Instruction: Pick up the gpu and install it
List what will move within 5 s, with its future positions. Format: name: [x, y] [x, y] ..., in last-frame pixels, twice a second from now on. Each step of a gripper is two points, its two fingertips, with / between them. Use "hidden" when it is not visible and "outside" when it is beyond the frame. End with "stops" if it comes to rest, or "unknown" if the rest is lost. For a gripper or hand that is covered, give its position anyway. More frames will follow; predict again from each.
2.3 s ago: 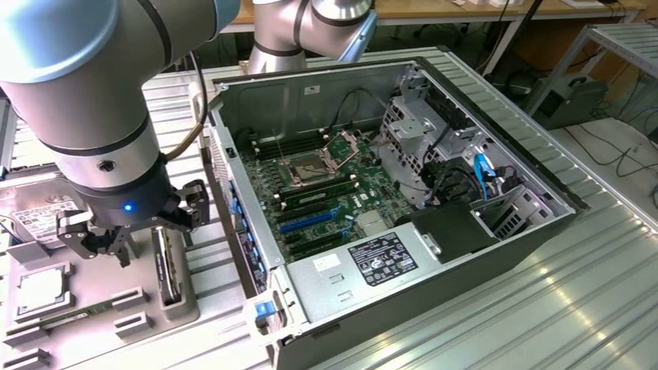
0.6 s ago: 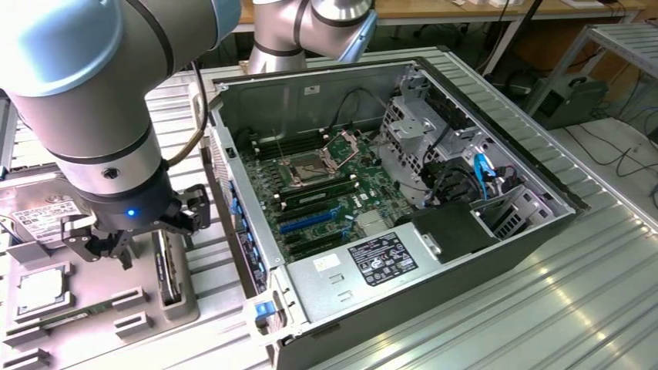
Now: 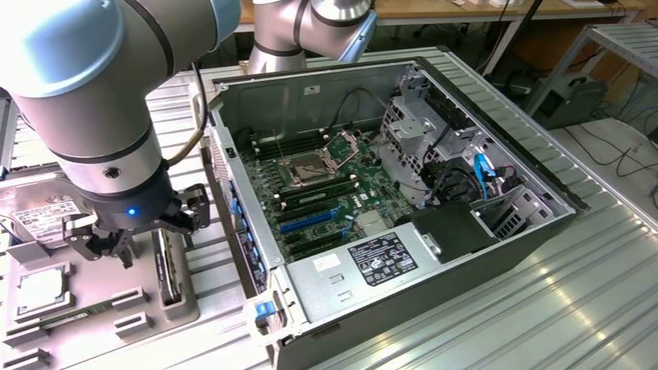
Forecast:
gripper: [187, 244]/[133, 261] [188, 245]/[133, 262] [188, 246]/[134, 263] [188, 246]/[134, 263] [179, 250]/[145, 261] [174, 252]/[151, 260] [174, 252]/[151, 260] [174, 252]/[151, 260] stops

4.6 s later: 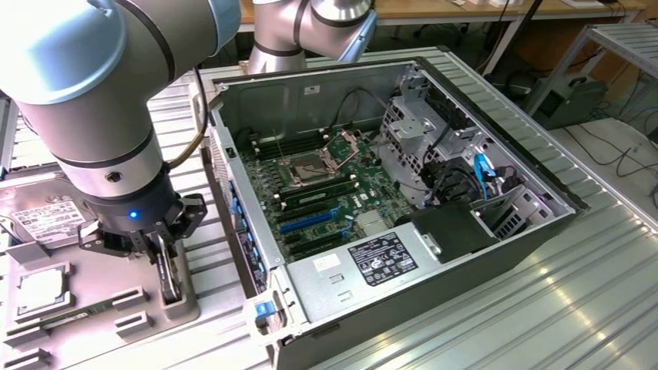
graphics card: [169, 268] [168, 267] [168, 266] [168, 265] [166, 263] [165, 261] [164, 259] [163, 258] stops
gripper: [170, 254]/[156, 258] [170, 254]/[156, 258] [169, 254]/[155, 258] [168, 250]/[154, 255] [167, 248]/[153, 252] [166, 246]/[152, 250] [165, 244]/[151, 249] [165, 243]/[150, 248] [164, 241]/[149, 246] stops

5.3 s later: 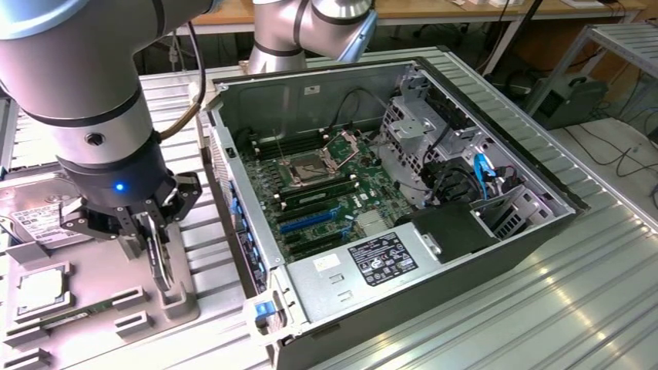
graphics card: [160, 253] [156, 246] [153, 241] [151, 238] [150, 238] [150, 238] [149, 237] [148, 237] [147, 233] [145, 229] [144, 227]
gripper: [163, 238]/[148, 242] [160, 231]/[144, 236] [158, 226]/[142, 230] [157, 224]/[141, 229] [157, 224]/[141, 228] [157, 224]/[141, 228] [157, 223]/[141, 227] [156, 222]/[140, 226] [156, 220]/[139, 225] [154, 216]/[137, 220] [153, 213]/[136, 217]

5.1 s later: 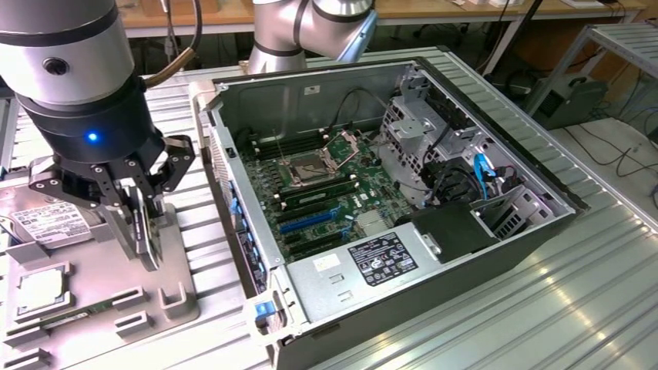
graphics card: [144, 226] [143, 224] [142, 222] [141, 220] [140, 218] [139, 216] [138, 213] [137, 211] [136, 207] [134, 204] [133, 200]
gripper: [153, 213]/[136, 217] [152, 210]/[134, 214] [151, 208]/[133, 212] [150, 207]/[133, 211] [149, 205]/[132, 209] [149, 203]/[131, 208] [148, 202]/[130, 206] [147, 199]/[129, 203] [146, 196]/[127, 200] [144, 193]/[126, 197] [142, 189]/[124, 193]

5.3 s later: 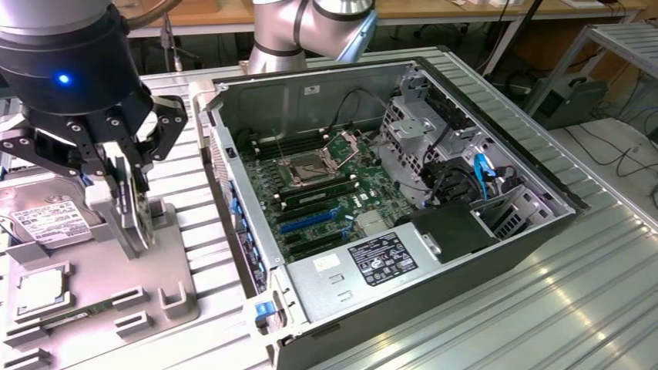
graphics card: [133, 198] [130, 194] [129, 191] [127, 188] [125, 183] [124, 180] [122, 177] [120, 174] [119, 170] [117, 168] [116, 164]
gripper: [142, 186]/[123, 191] [140, 182]/[120, 186] [138, 178]/[118, 182] [136, 174]/[116, 178] [135, 170]/[114, 174] [133, 167]/[113, 170] [132, 163]/[111, 167] [130, 159]/[109, 163] [129, 156]/[107, 160] [127, 152]/[105, 156] [126, 148]/[104, 152]

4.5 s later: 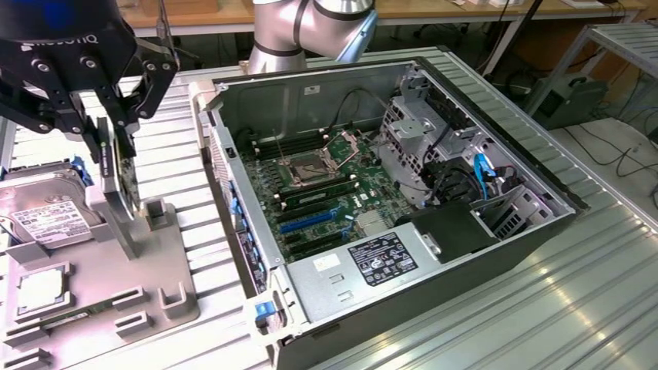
graphics card: [117, 168] [116, 164] [115, 161] [113, 159] [112, 156] [110, 154] [109, 151] [113, 150] [117, 150] [121, 149] [128, 148]
gripper: [127, 152]/[105, 156] [126, 148]/[104, 152] [124, 145]/[102, 148] [123, 141]/[100, 145] [121, 137]/[98, 141] [120, 135]/[97, 139] [120, 135]/[97, 139] [121, 135]/[98, 138] [126, 134]/[104, 137] [132, 133]/[110, 136] [138, 132]/[116, 135]

